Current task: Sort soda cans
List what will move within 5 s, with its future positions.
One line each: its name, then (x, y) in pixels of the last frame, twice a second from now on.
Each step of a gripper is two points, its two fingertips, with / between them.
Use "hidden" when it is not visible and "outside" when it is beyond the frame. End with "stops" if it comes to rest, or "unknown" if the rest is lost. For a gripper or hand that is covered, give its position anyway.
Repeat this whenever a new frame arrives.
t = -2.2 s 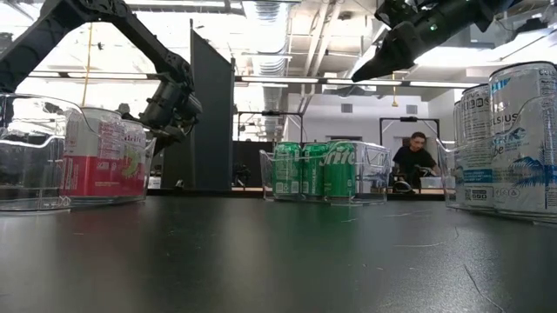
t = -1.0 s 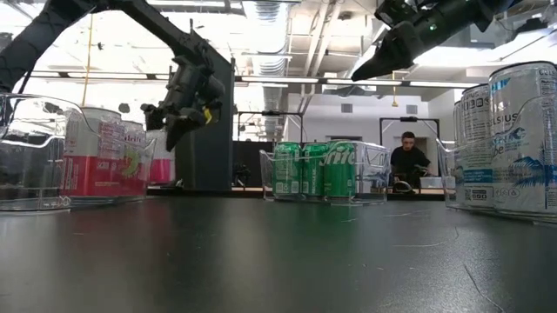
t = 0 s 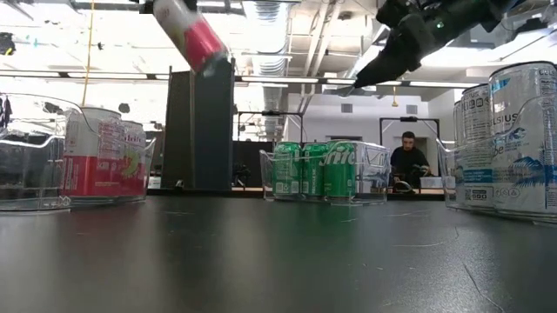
pink and white Spindrift can: (190, 33) (150, 1) (3, 3) (41, 17) (32, 57) (30, 97) (55, 129) (63, 136) (71, 149) stops
left gripper: (164, 7)/(193, 12) outside outside outside outside (13, 77)/(58, 86) (47, 106)/(84, 114) (56, 111)/(94, 119) (69, 106)/(109, 113) (109, 77)/(145, 74) (216, 26)/(241, 10)
right gripper: (353, 86)/(357, 76) (350, 58)/(358, 40) (349, 36)/(361, 12) (350, 25)/(367, 0) (346, 29)/(363, 4) (343, 32)/(360, 7) (344, 32)/(362, 7) (346, 28)/(366, 2) (347, 29)/(367, 3) (349, 33)/(369, 7) (357, 27)/(371, 4)

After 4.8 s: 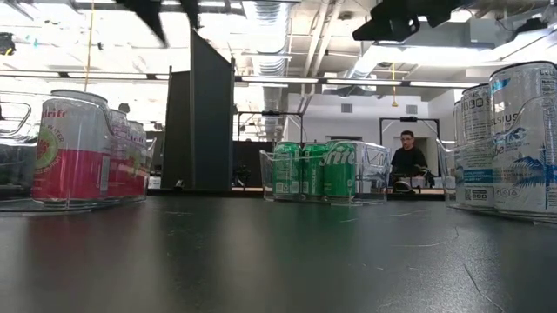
left gripper: (166, 47)/(196, 30) (272, 22)/(296, 8) (319, 31)/(346, 20) outside outside (264, 24)/(266, 7) (278, 17)/(280, 5) (296, 7)/(298, 2) (311, 0)/(313, 0) (320, 0)/(319, 0) (324, 2)/(322, 0)
right gripper: (352, 36)/(371, 12) (362, 23)/(371, 1) (371, 20)/(376, 2) (379, 14)/(385, 0) outside outside outside outside outside outside outside

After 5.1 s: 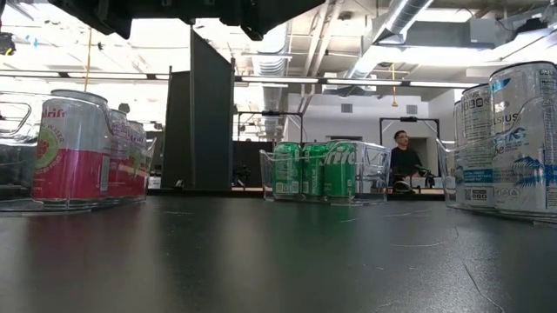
pink and white Spindrift can: hidden hidden hidden hidden (552, 90) (481, 79) (364, 61) (324, 49) (317, 44) (309, 40) (289, 31)
left gripper: (325, 3)/(322, 0) (325, 4)/(323, 0) (326, 6)/(324, 0) (326, 8)/(324, 0) (326, 15)/(324, 0) (321, 41)/(322, 14) (314, 77)/(319, 37) (306, 83)/(319, 52) (304, 75)/(318, 46) (303, 66)/(316, 39) (286, 52)/(301, 28)
right gripper: outside outside outside outside (555, 57)/(533, 45) (479, 54)/(471, 50) (350, 49)/(367, 57) (311, 29)/(331, 40) (309, 21)/(329, 32) (308, 13)/(327, 24) (306, 7)/(326, 17)

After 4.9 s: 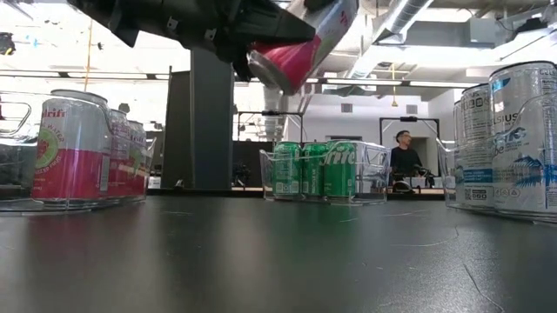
pink and white Spindrift can: (304, 37) (228, 10) (176, 10) (128, 15) (94, 13) (68, 5) (60, 11) (54, 13) (44, 15) (24, 15) (13, 15)
left gripper: (301, 59)/(315, 34) (228, 23)/(243, 6) (176, 24)/(191, 7) (130, 33)/(144, 16) (96, 29)/(101, 13) (70, 16)/(60, 2) (63, 22)/(47, 0) (58, 26)/(33, 3) (51, 28)/(13, 7) (35, 30)/(0, 7) (25, 30)/(0, 7)

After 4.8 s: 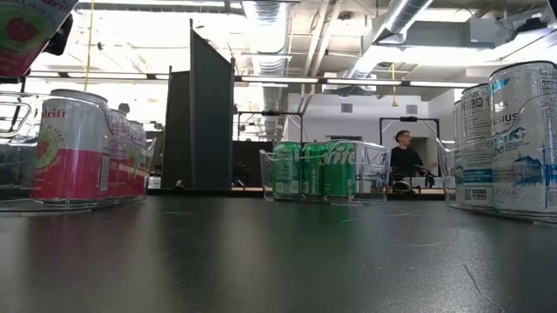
pink and white Spindrift can: (17, 15) (7, 15) (45, 10) (96, 10) (111, 24) (100, 37) hidden hidden hidden hidden hidden
left gripper: (30, 30)/(0, 7) (19, 30)/(0, 7) (52, 21)/(37, 3) (92, 26)/(98, 7) (113, 47)/(125, 32) (103, 52)/(111, 41) outside outside outside outside outside
right gripper: outside outside outside outside outside outside outside outside (65, 63)/(77, 61) (41, 105)/(58, 101) (59, 129)/(72, 123)

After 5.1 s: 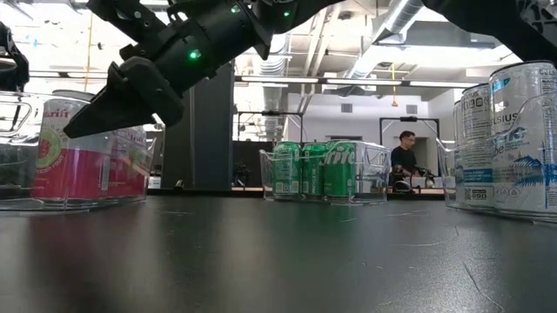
pink and white Spindrift can: (72, 149) (78, 148) (80, 147) (83, 147) (85, 145) (96, 146) (100, 145) (109, 143) (135, 138) (150, 130) (170, 136)
clear plastic bin: (73, 152) (77, 151) (78, 151) (79, 150) (80, 149) (82, 147) (85, 145) (93, 142) (114, 136) (120, 126) (129, 131)
pink and white Spindrift can: (99, 156) (106, 156) (109, 156) (112, 156) (115, 155) (119, 155) (126, 154) (143, 153) (189, 149) (193, 144) (200, 149)
pink and white Spindrift can: (123, 160) (130, 160) (134, 160) (138, 160) (139, 159) (140, 158) (149, 158) (168, 157) (214, 156) (218, 154) (226, 156)
right gripper: (64, 133)/(77, 127) (71, 135)/(75, 127) (75, 133)/(73, 123) (78, 132)/(71, 120) (91, 133)/(80, 120) (112, 134)/(99, 122) (117, 132)/(103, 120) (119, 131)/(108, 118) (119, 128)/(116, 115) (139, 118)/(135, 108) (174, 126)/(167, 115)

